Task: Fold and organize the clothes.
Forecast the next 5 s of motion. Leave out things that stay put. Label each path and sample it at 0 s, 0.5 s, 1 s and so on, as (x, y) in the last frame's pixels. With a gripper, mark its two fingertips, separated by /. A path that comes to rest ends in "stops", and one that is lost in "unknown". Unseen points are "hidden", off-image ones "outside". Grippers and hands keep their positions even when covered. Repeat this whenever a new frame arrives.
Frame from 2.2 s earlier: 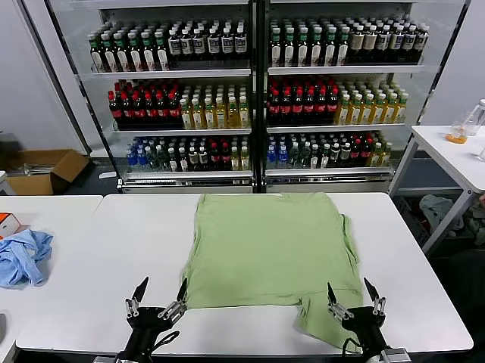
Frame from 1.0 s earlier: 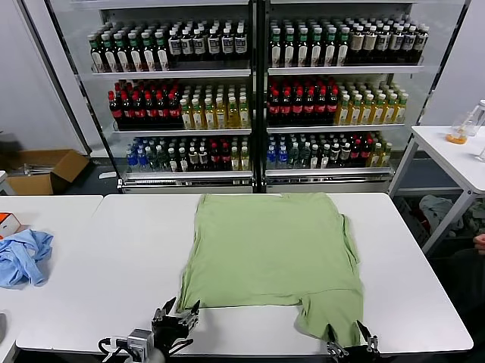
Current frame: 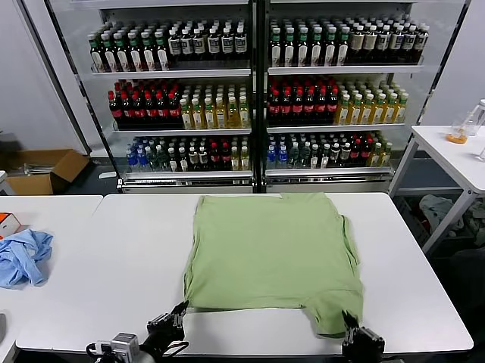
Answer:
light green shirt: (274, 256) (270, 248) (269, 237) (268, 236) (268, 234) (268, 234) (268, 234) (268, 235) (270, 248) (275, 267) (275, 281)
robot's left gripper: (186, 298)/(188, 298) (184, 284)/(185, 284) (185, 267)/(187, 267) (188, 252)/(190, 252) (188, 247)/(199, 249) (180, 253)/(206, 255) (189, 256)/(205, 257) (198, 259)/(200, 259) (196, 274)/(198, 274) (189, 307)/(191, 307) (173, 307)/(186, 309)
robot's right gripper: (349, 300)/(346, 301) (346, 268)/(344, 268) (337, 241)/(334, 242) (334, 233)/(332, 233) (334, 230)/(326, 233) (361, 245)/(335, 250) (358, 262)/(336, 264) (345, 267)/(340, 268) (351, 279)/(349, 280) (362, 310)/(359, 311) (375, 282)/(356, 287)

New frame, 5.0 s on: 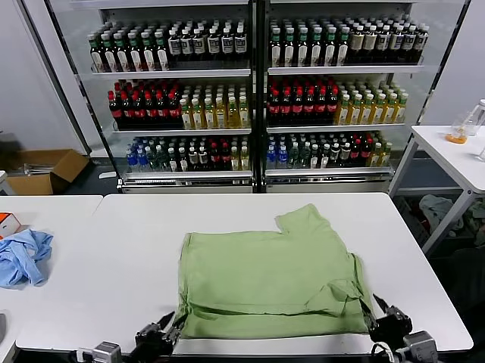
light green shirt: (275, 281) (275, 281) (275, 281) (275, 282) (275, 282) (275, 282) (275, 281) (277, 279) (278, 284) (279, 290) (280, 296)
robot's left gripper: (173, 307)/(186, 309) (152, 264)/(181, 266) (167, 238)/(193, 238) (175, 232)/(200, 232) (184, 233)/(203, 234) (194, 236)/(198, 236) (195, 231)/(197, 231) (189, 229)/(191, 229) (190, 250)/(192, 250) (192, 277)/(194, 277) (191, 282)/(199, 283)
robot's right gripper: (375, 282)/(356, 287) (365, 235)/(334, 240) (349, 211)/(322, 215) (333, 210)/(309, 213) (323, 217)/(303, 219) (310, 219)/(304, 220) (309, 211)/(308, 211) (323, 207)/(322, 207) (340, 230)/(338, 230) (352, 268)/(350, 268) (355, 277)/(345, 279)

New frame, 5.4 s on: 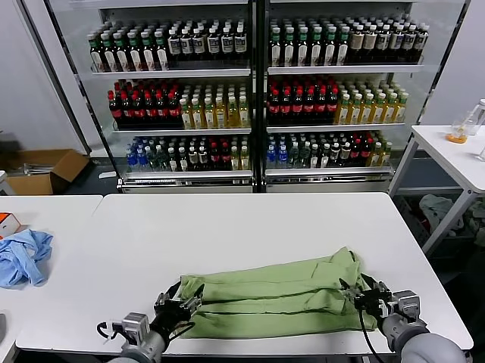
light green shirt: (280, 300) (280, 300) (280, 300) (272, 299) (244, 297) (216, 295) (203, 294) (213, 295) (221, 296) stops
robot's left gripper: (181, 282)/(204, 284) (175, 290)/(204, 289) (187, 294)/(199, 294) (182, 289)/(184, 289) (108, 276)/(110, 276) (110, 256)/(112, 255) (182, 252)/(183, 251) (237, 266)/(239, 266) (258, 278)/(271, 278) (205, 268)/(232, 265) (177, 272)/(205, 267)
robot's right gripper: (363, 277)/(338, 282) (366, 277)/(335, 283) (368, 274)/(337, 281) (367, 269)/(336, 275) (364, 263)/(333, 269) (365, 264)/(334, 270) (364, 264)/(333, 271) (365, 265)/(334, 271) (364, 265)/(333, 271) stops

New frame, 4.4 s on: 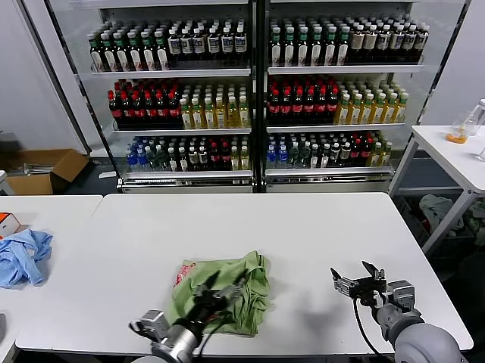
light green shirt: (221, 296) (221, 296) (221, 296) (222, 296) (221, 295) (216, 294) (170, 284) (121, 272) (125, 269) (164, 272) (202, 275)
robot's left gripper: (219, 270)/(244, 268) (179, 270)/(207, 265) (173, 282)/(200, 276) (179, 290)/(202, 283) (192, 288)/(199, 284) (194, 284)/(195, 283) (140, 262)/(141, 261) (76, 229)/(78, 228) (161, 262)/(163, 262) (219, 265)/(222, 266) (241, 261)/(259, 266)
robot's right gripper: (361, 265)/(330, 271) (361, 265)/(330, 272) (362, 266)/(331, 272) (364, 265)/(333, 272) (365, 265)/(334, 272) (367, 265)/(335, 271) (363, 262)/(331, 269) (357, 259)/(326, 266) (355, 256)/(324, 262) (348, 254)/(318, 261) (332, 251)/(302, 258)

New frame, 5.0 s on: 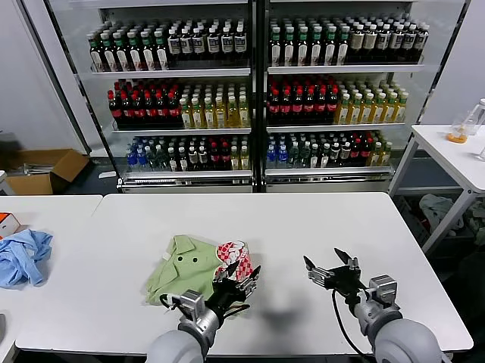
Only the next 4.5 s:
light green shirt: (202, 275) (202, 275) (202, 275) (207, 272) (216, 267) (247, 249) (262, 241) (267, 239) stops
robot's left gripper: (241, 261)/(259, 266) (186, 258)/(214, 258) (154, 257)/(184, 254) (144, 260)/(174, 255) (144, 261)/(173, 256) (148, 259)/(178, 255) (149, 259)/(179, 255) (146, 252)/(177, 249) stops
robot's right gripper: (332, 251)/(302, 258) (282, 256)/(255, 260) (251, 260)/(224, 260) (240, 258)/(228, 258) (248, 251)/(246, 251) (275, 230)/(273, 231) (294, 210)/(291, 212) (325, 199)/(307, 206) (357, 234)/(327, 238) (366, 248)/(333, 252)

